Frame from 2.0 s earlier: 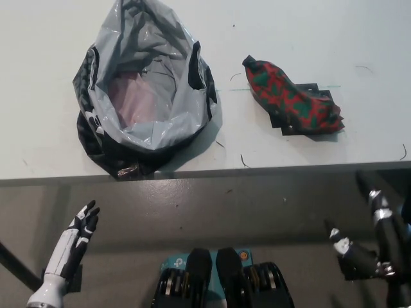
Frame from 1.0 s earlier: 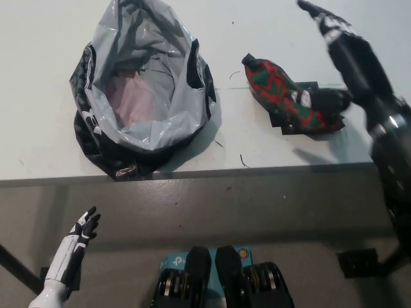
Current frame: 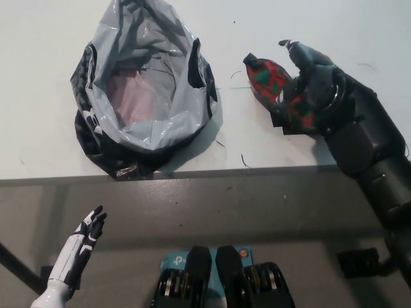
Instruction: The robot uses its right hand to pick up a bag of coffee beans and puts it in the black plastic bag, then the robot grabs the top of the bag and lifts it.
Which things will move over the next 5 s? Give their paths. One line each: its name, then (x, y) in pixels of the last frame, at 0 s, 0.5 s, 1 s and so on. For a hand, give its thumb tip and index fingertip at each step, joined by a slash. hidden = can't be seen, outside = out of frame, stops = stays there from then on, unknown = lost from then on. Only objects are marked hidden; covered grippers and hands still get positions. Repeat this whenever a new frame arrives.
red and green coffee bean bag: (293, 100) (293, 100) (294, 98) (298, 93) (311, 79) (327, 83) (311, 82) (278, 54) (244, 16) (137, 15) (91, 39)
left robot hand: (103, 221)/(101, 206) (103, 221)/(102, 206) (104, 221)/(102, 205) (105, 221)/(103, 206) (105, 222)/(103, 207) (105, 225)/(104, 209) (108, 224)/(104, 207) (108, 224)/(104, 207) (109, 225)/(105, 208) (113, 229)/(110, 212) (118, 231)/(115, 214)
right robot hand: (278, 105)/(279, 43) (275, 115)/(277, 56) (283, 125)/(289, 73) (288, 112)/(299, 70) (297, 89)/(324, 59) (316, 78)/(341, 67) (316, 67)/(326, 60) (286, 36)/(295, 36) (281, 0)/(289, 3) outside (86, 6)/(103, 11)

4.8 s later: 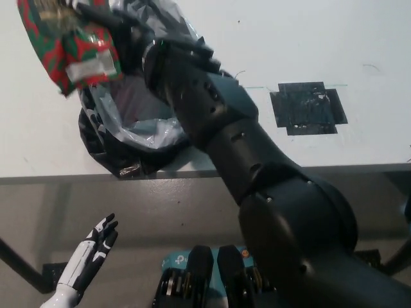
red and green coffee bean bag: (69, 36) (125, 44) (140, 17) (141, 15) (148, 37) (156, 42) (159, 38) stops
black plastic bag: (145, 91) (145, 91) (145, 91) (145, 91) (145, 90) (142, 78) (141, 70) stops
left robot hand: (116, 232)/(114, 214) (119, 231)/(118, 214) (123, 228)/(121, 210) (127, 223)/(126, 205) (127, 215)/(128, 199) (128, 208)/(130, 192) (132, 208)/(130, 190) (137, 210)/(134, 171) (146, 235)/(150, 189) (167, 249)/(168, 214) (175, 255)/(174, 223)
right robot hand: (66, 2)/(83, 10) (116, 12)/(132, 13) (145, 0)/(157, 0) (145, 0)/(157, 0) (146, 7)/(162, 0) (149, 10)/(166, 0) (159, 6)/(180, 0) (191, 7)/(214, 0) (220, 4)/(246, 0) outside (141, 29)/(151, 0)

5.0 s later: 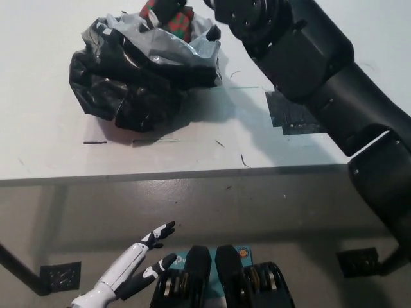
red and green coffee bean bag: (159, 38) (159, 38) (159, 38) (158, 42) (173, 42) hidden hidden hidden hidden hidden hidden
black plastic bag: (141, 70) (141, 70) (140, 71) (136, 75) (146, 61) (175, 41) (183, 18) (182, 6) (171, 1) (119, 13) (115, 50)
left robot hand: (175, 255)/(174, 223) (176, 262)/(175, 229) (178, 263)/(176, 229) (179, 262)/(177, 228) (182, 260)/(180, 226) (185, 264)/(184, 230) (187, 269)/(187, 235) (191, 276)/(191, 240) (195, 281)/(197, 245) (200, 287)/(204, 252) (203, 289)/(207, 254)
right robot hand: (141, 29)/(151, 0) (190, 62)/(172, 2) (175, 94)/(158, 29) (165, 110)/(152, 60) (182, 82)/(174, 37) (209, 28)/(201, 6) outside outside outside outside outside

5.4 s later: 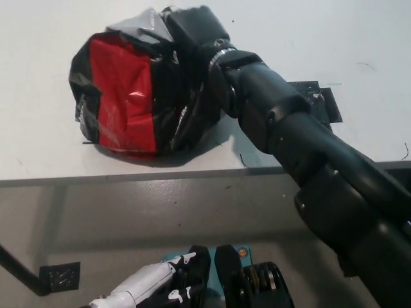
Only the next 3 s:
left robot hand: (203, 288)/(207, 253) (204, 289)/(208, 254) (205, 292)/(208, 257) (203, 293)/(206, 257) (199, 289)/(199, 253) (186, 275)/(183, 244) (169, 271)/(166, 243)
right robot hand: (175, 63)/(164, 19) (189, 72)/(176, 26) outside outside (313, 55)/(336, 20) (370, 179)/(409, 122) (360, 267)/(408, 221)

